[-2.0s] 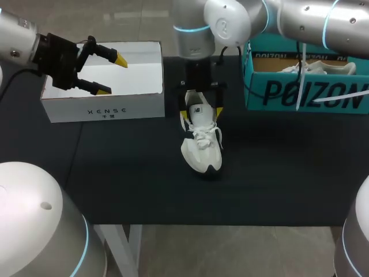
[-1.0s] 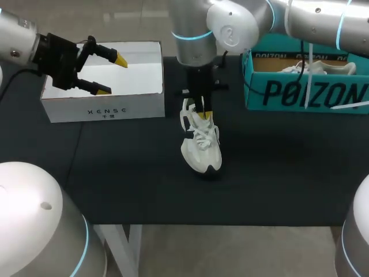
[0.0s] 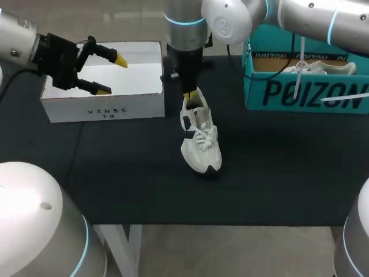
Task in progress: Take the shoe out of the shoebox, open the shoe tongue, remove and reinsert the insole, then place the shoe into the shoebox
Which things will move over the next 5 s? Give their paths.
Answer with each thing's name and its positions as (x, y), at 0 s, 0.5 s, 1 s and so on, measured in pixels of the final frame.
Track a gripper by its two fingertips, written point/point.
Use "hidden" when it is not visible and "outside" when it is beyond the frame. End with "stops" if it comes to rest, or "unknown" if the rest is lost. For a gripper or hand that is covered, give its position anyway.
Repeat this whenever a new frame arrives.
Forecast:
white sneaker: (201, 133) (201, 133) (201, 133) (201, 133) (196, 127) (191, 121) (186, 115) (193, 99) (199, 83) (201, 79) (207, 61)
robot's right gripper: (188, 98)/(188, 98) (183, 96)/(183, 96) (194, 90)/(194, 90) (196, 88)/(193, 80) (192, 96)/(190, 87) (194, 104)/(192, 95) (194, 92)/(194, 90) (206, 64)/(206, 62) (212, 48)/(212, 45) (212, 49)/(213, 46) (226, 24)/(227, 21)

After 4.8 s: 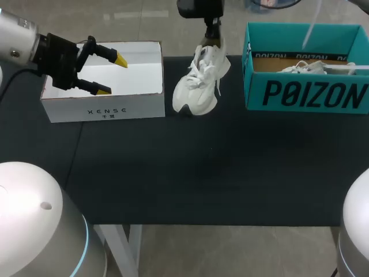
white sneaker: (202, 77) (215, 37) (250, 13) (259, 7) (263, 7) (282, 8) (296, 22) (310, 36) (306, 47) (301, 57) (301, 58)
robot's right gripper: (217, 41)/(217, 39) (245, 9)/(246, 6) outside outside outside outside (344, 11)/(347, 10) (352, 26)/(355, 25) (346, 36)/(349, 35) (341, 51)/(344, 50) (340, 60)/(344, 58)

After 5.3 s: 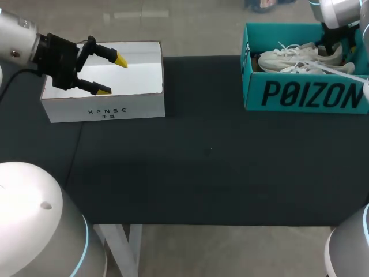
robot's left gripper: (126, 67)/(111, 91) (126, 67)/(111, 91) (126, 67)/(111, 91) (126, 67)/(111, 91) (126, 65)/(112, 89) (130, 46)/(121, 78) (122, 27)/(122, 59) (103, 22)/(114, 49) (93, 41)/(113, 59) (94, 56)/(120, 64) (92, 60)/(121, 58)
robot's right gripper: (337, 58)/(351, 53) (327, 45)/(352, 38) (328, 21)/(351, 17) (329, 21)/(352, 17) (329, 22)/(352, 17) (331, 23)/(356, 19) (333, 34)/(358, 31) (334, 34)/(361, 33) (338, 36)/(366, 37) (338, 41)/(366, 43) (336, 47)/(366, 45)

